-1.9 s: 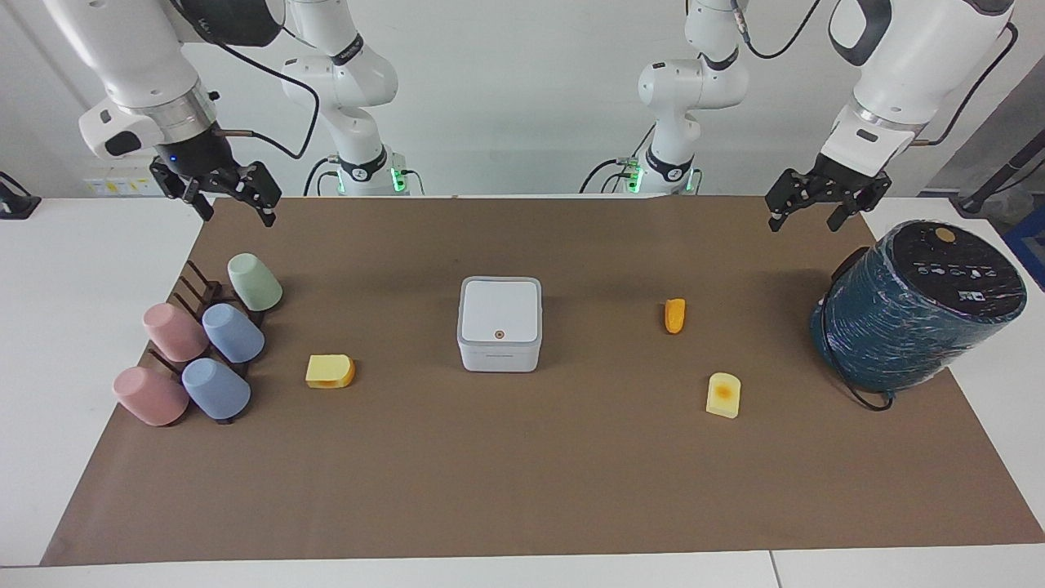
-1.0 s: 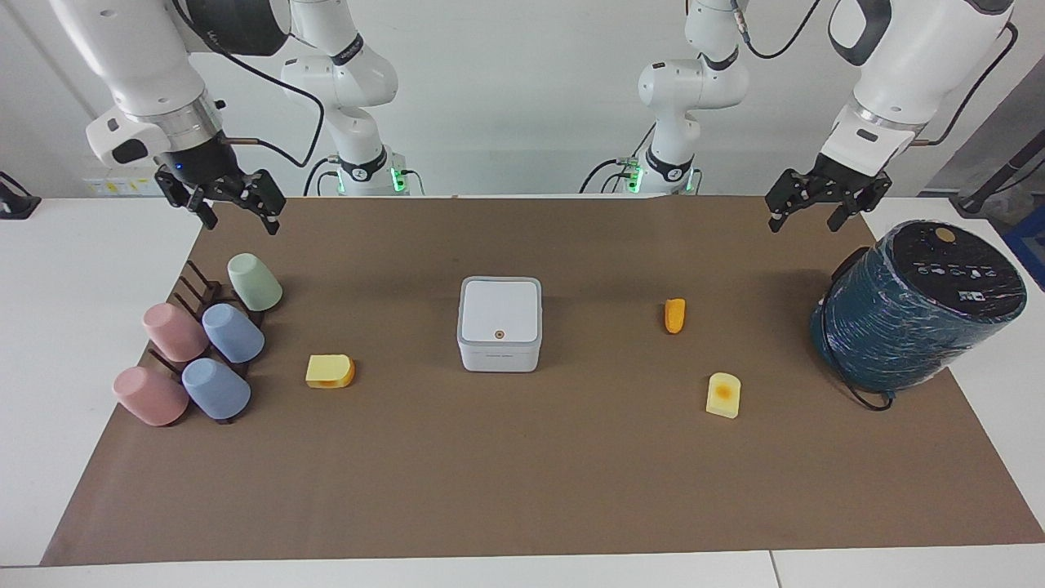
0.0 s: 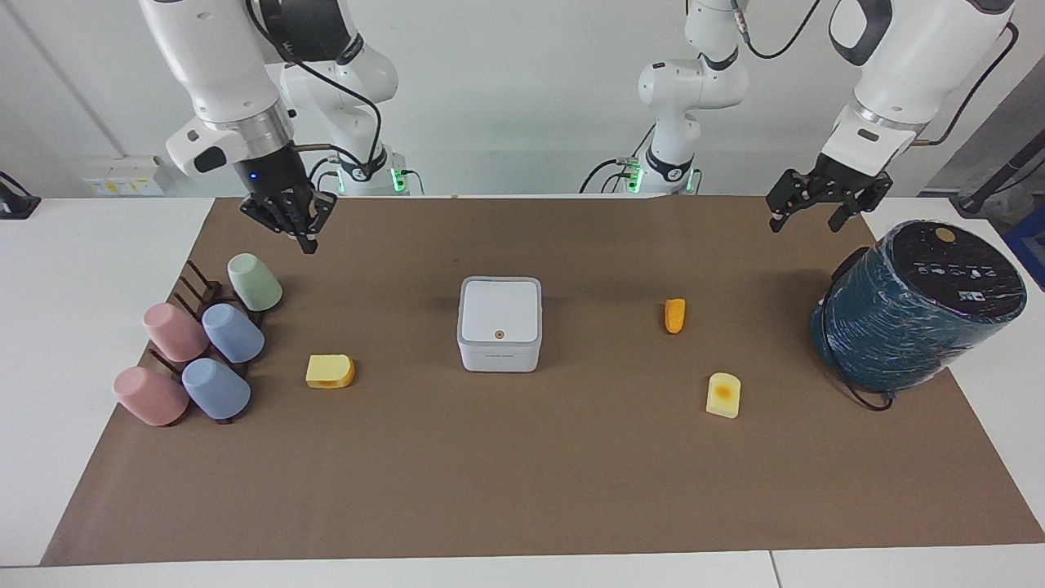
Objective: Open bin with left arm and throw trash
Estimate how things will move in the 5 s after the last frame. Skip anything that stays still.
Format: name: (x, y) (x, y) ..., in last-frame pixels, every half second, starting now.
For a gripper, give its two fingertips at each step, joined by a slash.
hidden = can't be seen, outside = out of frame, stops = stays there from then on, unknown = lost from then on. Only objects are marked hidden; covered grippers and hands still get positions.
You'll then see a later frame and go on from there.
robot's right gripper: (314, 250)/(314, 250) (394, 267)/(394, 267) (457, 294)/(457, 294) (494, 322)/(495, 322) (500, 325)/(500, 325) (496, 325)/(497, 325) (497, 328)/(498, 328) (497, 326)/(498, 326) (494, 310)/(495, 310) (443, 262)/(479, 260) (371, 250)/(427, 249)

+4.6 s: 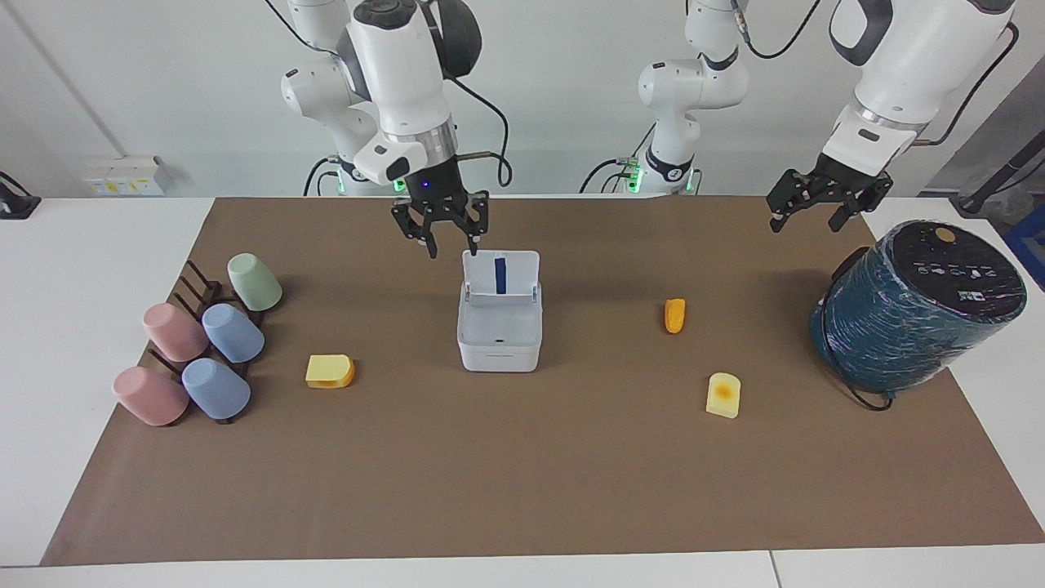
robot's left gripper: (779, 228)/(834, 226) (779, 228)/(834, 227) (779, 228)/(834, 227) (779, 230)/(834, 229) (770, 269)/(823, 267) (760, 331)/(812, 329) (739, 360)/(790, 359) (730, 390)/(779, 391) (713, 391)/(760, 395) (703, 392)/(749, 396) (706, 395)/(742, 399)
robot's right gripper: (435, 255)/(472, 253) (364, 252)/(419, 251) (307, 259)/(362, 261) (241, 244)/(298, 248) (205, 207)/(265, 210) (206, 211)/(266, 215) (215, 242)/(274, 245) (221, 241)/(280, 243) (221, 219)/(280, 222) stops

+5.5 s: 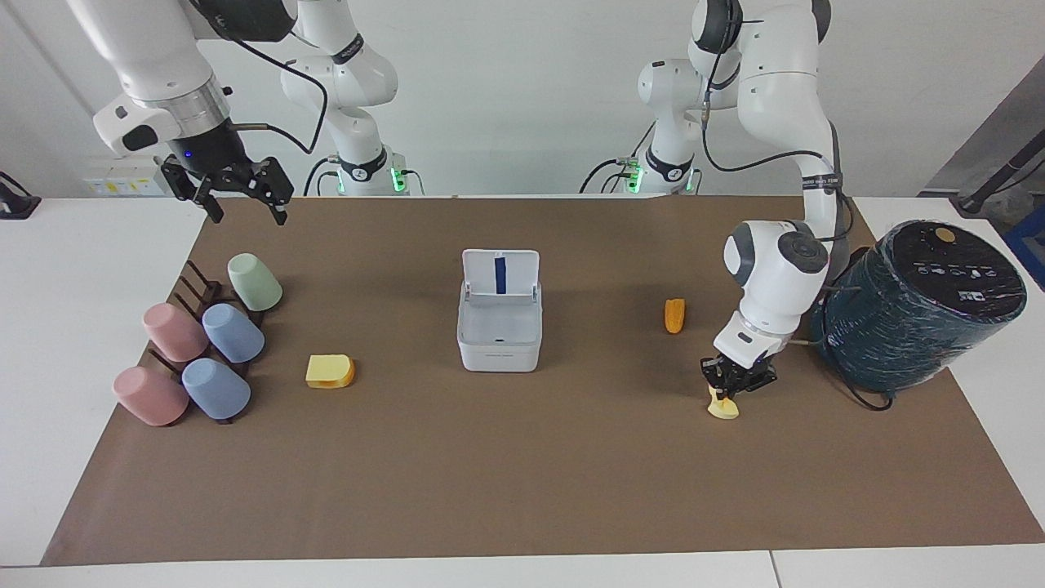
pale yellow foam piece: (722, 400) (720, 402) (644, 383) (589, 346) (534, 322) (509, 312) (514, 313) (499, 326) (488, 335) stops
robot's left gripper: (722, 400)/(727, 401) (725, 401)/(730, 402) (641, 380)/(645, 380) (585, 343)/(590, 343) (531, 318)/(535, 318) (505, 310)/(509, 310) (491, 312)/(521, 308) (482, 313)/(511, 310) (533, 328)/(561, 322) (613, 338)/(641, 334) (669, 337)/(700, 337)
robot's right gripper: (221, 219)/(280, 221) (221, 219)/(280, 221) (220, 217)/(280, 219) (221, 217)/(280, 219) (223, 226)/(281, 228) (227, 239)/(285, 241) (229, 242)/(287, 244) (229, 243)/(287, 245) (261, 299)/(319, 298) (304, 364)/(357, 361) (320, 372)/(367, 368)

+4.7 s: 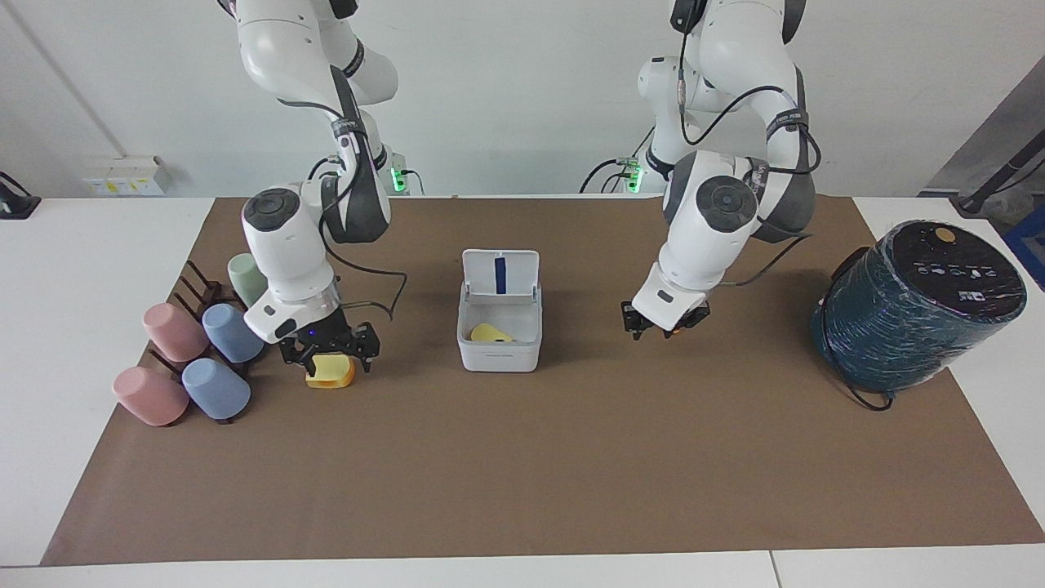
yellow-orange foam block: (330, 371) (330, 371) (332, 372) (326, 352) (394, 321) (455, 306) (487, 311) (517, 325) stops
small orange piece: hidden (674, 315) (674, 315) (674, 315) (674, 315) (674, 318) (684, 321) (682, 322) (619, 307) (557, 297) (520, 308)
robot's left gripper: (639, 337)/(668, 335) (673, 339)/(709, 341) (668, 327)/(712, 330) (659, 318)/(702, 323) (656, 314)/(688, 318) (663, 316)/(680, 318) (673, 321)/(691, 322) (677, 319)/(696, 321) (606, 306)/(625, 306) (543, 294)/(562, 295) (507, 307)/(526, 308)
robot's right gripper: (315, 373)/(366, 369) (321, 372)/(362, 368) (338, 375)/(345, 374) (330, 352)/(333, 352) (396, 319)/(398, 319) (463, 302)/(465, 302) (488, 306)/(493, 306) (470, 301)/(512, 303) (393, 317)/(447, 316) (308, 291)/(366, 295) (258, 252)/(315, 263)

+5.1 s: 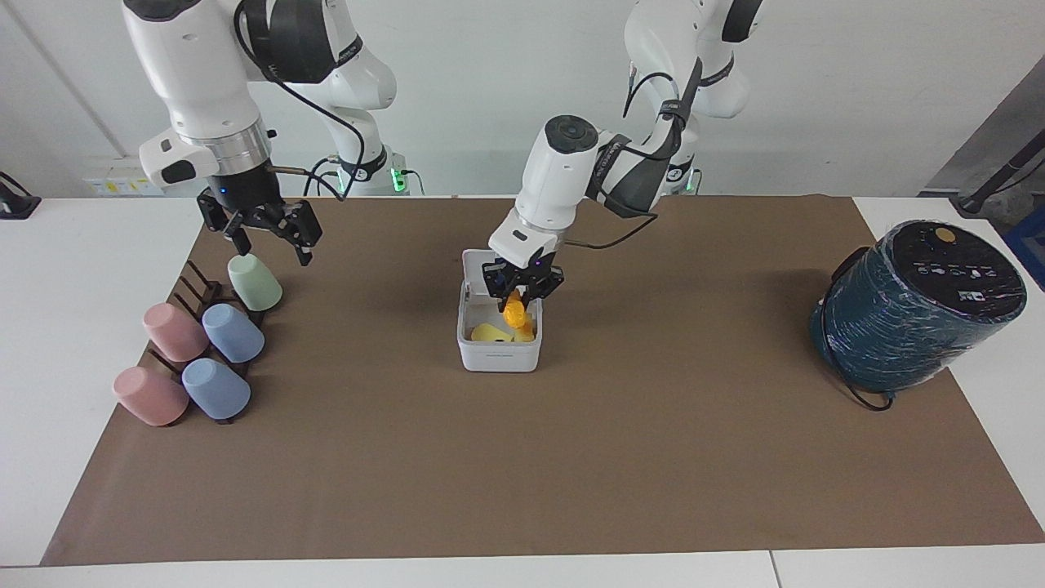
small orange piece: (514, 310) (499, 313) (489, 323) (498, 321) (506, 314) stops
robot's left gripper: (503, 310)/(521, 310) (488, 311)/(507, 312) (481, 310)/(519, 311) (504, 311)/(543, 309) (599, 317)/(639, 312) (728, 273)/(773, 273) (772, 222)/(821, 218) (768, 220)/(823, 216) (785, 231)/(837, 227) stops
robot's right gripper: (249, 252)/(306, 262) (211, 235)/(270, 243) (201, 216)/(261, 224) (206, 217)/(266, 224) stops

